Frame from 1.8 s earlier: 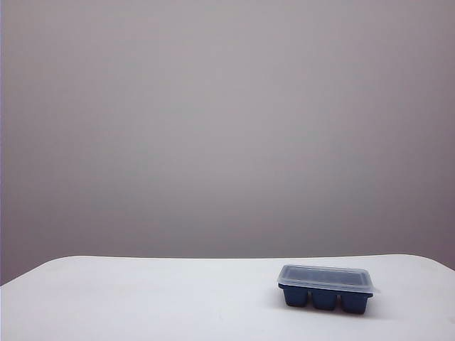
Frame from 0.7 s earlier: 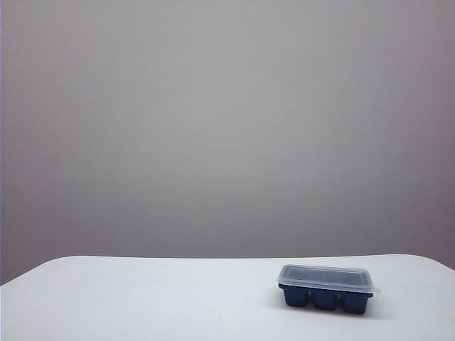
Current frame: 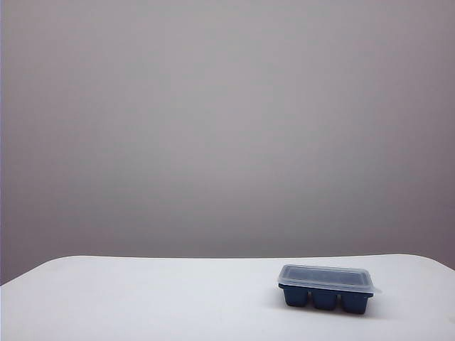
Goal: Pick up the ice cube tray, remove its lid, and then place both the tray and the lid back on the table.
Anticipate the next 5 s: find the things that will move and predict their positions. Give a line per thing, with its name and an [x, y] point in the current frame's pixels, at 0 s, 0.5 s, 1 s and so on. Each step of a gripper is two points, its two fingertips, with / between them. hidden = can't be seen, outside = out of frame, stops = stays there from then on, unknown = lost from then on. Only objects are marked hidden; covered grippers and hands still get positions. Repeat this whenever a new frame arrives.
dark blue ice cube tray: [326, 291] [326, 291] [326, 291] [326, 291] [326, 291] [326, 292] [322, 293] [312, 271] [283, 186] [227, 143] [216, 149]
translucent plastic lid: [326, 278] [326, 278] [326, 278] [326, 278] [326, 278] [326, 278] [322, 280] [313, 258] [285, 174] [230, 131] [219, 136]
robot's left gripper: outside [68, 38]/[70, 37] [129, 127]/[130, 127] [163, 143]/[164, 143] [163, 143]/[164, 143] [163, 147]/[164, 147] [162, 148]/[164, 147] [158, 148]/[176, 142] [166, 143]/[181, 138] [172, 144]/[190, 149] [181, 142]/[199, 147]
robot's right gripper: outside [448, 122]/[448, 122] [400, 216]/[402, 217] [370, 278]/[381, 289] [367, 278]/[378, 288] [358, 278]/[369, 289] [360, 277]/[361, 279] [355, 273]/[356, 274] [323, 181]/[324, 182] [264, 143]/[265, 145] [256, 145]/[257, 147]

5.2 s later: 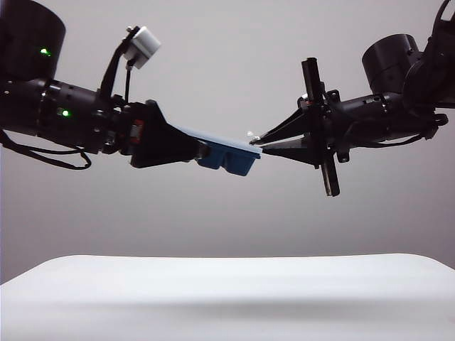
dark blue ice cube tray: [213, 151] [214, 149] [216, 146] [219, 145] [217, 147] [215, 146] [212, 148] [215, 148] [216, 149] [213, 154] [213, 161]
translucent plastic lid: [215, 138] [216, 137] [219, 134] [222, 133] [220, 135] [217, 134] [215, 136] [218, 136] [219, 136] [217, 140] [221, 131]
robot's left gripper: [186, 144]/[208, 150] [188, 144]/[210, 152] [193, 144]/[208, 149] [197, 143]/[210, 147] [194, 145]/[208, 149] [192, 145]/[206, 150] [191, 145]/[205, 150] [193, 146]/[207, 151] [194, 146]/[208, 151] [192, 151]/[206, 156] [192, 152]/[206, 157]
robot's right gripper: [252, 145]/[253, 147] [250, 144]/[251, 146] [250, 144]/[251, 146] [250, 128]/[253, 144] [284, 141]/[286, 158] [261, 138]/[263, 155] [261, 143]/[262, 153] [263, 145]/[266, 160] [263, 144]/[266, 159] [265, 149]/[265, 151] [264, 139]/[264, 139]

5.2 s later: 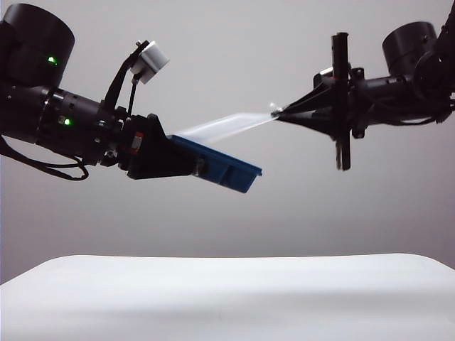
dark blue ice cube tray: [213, 163] [198, 196] [192, 214] [189, 242] [180, 271] [168, 289] stops
translucent plastic lid: [223, 127] [310, 177] [375, 273] stops
robot's left gripper: [190, 162]/[204, 167] [170, 197]/[185, 205] [174, 202]/[184, 214] [173, 239]/[181, 252] [185, 242]/[198, 262] [147, 185]/[172, 199] [65, 54]/[70, 53] outside outside outside outside
robot's right gripper: [273, 114]/[273, 115] [314, 118]/[314, 118] [355, 205]/[356, 205] [366, 206]/[366, 206] [362, 207]/[362, 207] [361, 182]/[361, 182] [377, 32]/[378, 32] outside outside outside outside

